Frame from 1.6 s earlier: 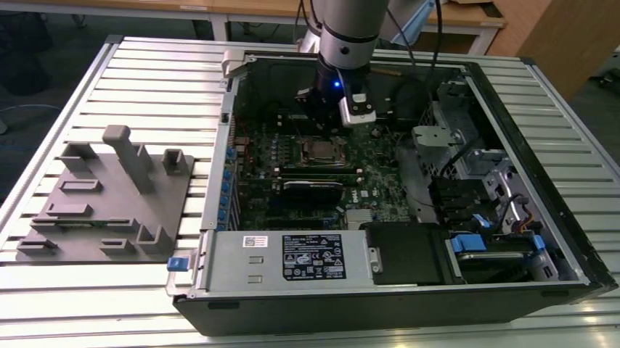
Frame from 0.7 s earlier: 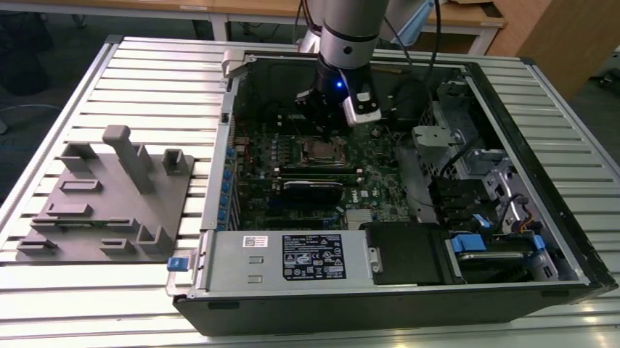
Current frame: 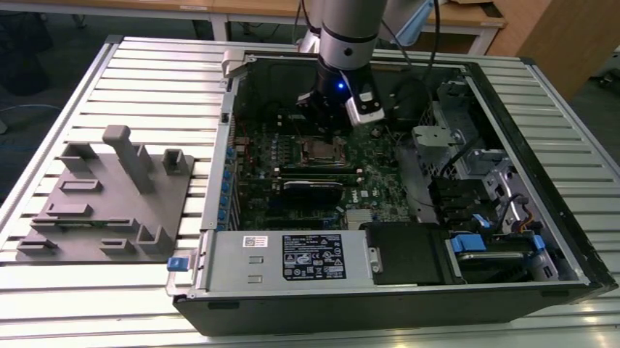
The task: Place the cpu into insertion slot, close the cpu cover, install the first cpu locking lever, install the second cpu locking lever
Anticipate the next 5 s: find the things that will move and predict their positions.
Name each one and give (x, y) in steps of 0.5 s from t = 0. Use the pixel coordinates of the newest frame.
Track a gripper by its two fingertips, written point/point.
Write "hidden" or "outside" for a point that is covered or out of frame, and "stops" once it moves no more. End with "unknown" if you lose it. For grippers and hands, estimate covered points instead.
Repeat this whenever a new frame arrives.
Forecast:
gripper: (327, 145)/(327, 145) (328, 146)/(328, 145) (328, 146)/(328, 146) (327, 147)/(327, 147) (322, 147)/(321, 147) (317, 147)/(317, 147) (317, 147)/(317, 147) (315, 148)/(314, 148) (313, 149)/(312, 149) stops

